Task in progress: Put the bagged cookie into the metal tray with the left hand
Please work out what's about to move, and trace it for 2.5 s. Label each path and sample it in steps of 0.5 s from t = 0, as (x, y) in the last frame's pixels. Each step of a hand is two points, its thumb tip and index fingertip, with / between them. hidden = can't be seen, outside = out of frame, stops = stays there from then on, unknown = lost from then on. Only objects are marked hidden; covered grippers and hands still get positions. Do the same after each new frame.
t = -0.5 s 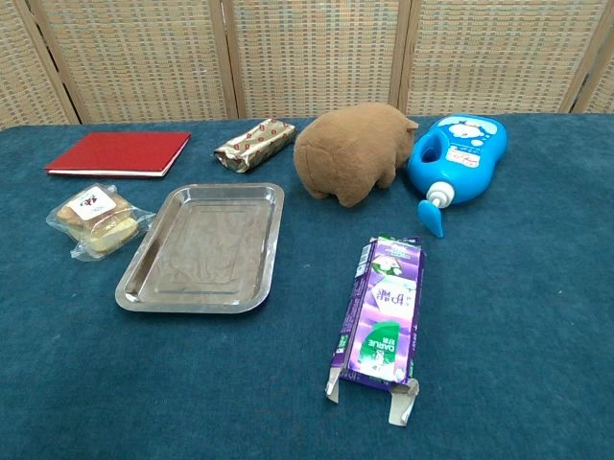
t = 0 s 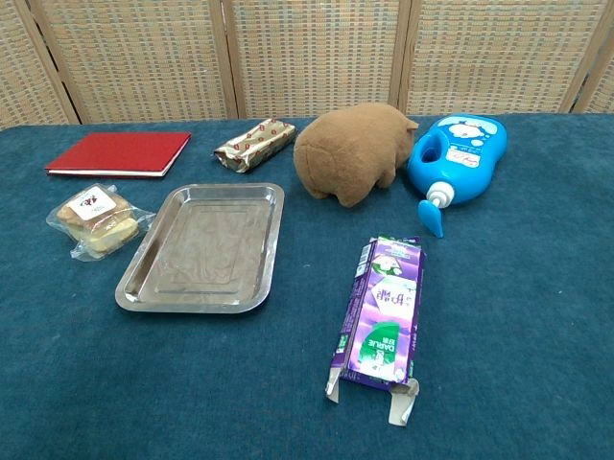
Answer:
bagged cookie: (99, 221) (99, 221) (94, 208) (145, 175) (199, 243) (199, 243)
five-fingered robot hand: outside (53, 237)/(117, 158) (79, 221)/(108, 178) (114, 188)/(157, 140) (166, 241)/(231, 160) outside

